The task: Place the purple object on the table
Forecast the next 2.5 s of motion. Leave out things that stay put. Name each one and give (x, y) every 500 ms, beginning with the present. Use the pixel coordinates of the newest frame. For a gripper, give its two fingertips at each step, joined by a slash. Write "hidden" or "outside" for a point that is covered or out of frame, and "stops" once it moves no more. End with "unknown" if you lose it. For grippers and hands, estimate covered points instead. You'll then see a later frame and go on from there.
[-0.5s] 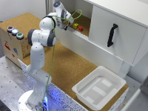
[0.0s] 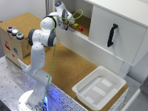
small purple block: hidden hidden hidden (61, 34) (59, 43) (59, 49)
gripper: (71, 22)/(67, 21) (69, 22)/(67, 21) (64, 24)/(62, 22) (58, 32)/(57, 31) (58, 41)/(56, 40) (60, 50)/(58, 48)

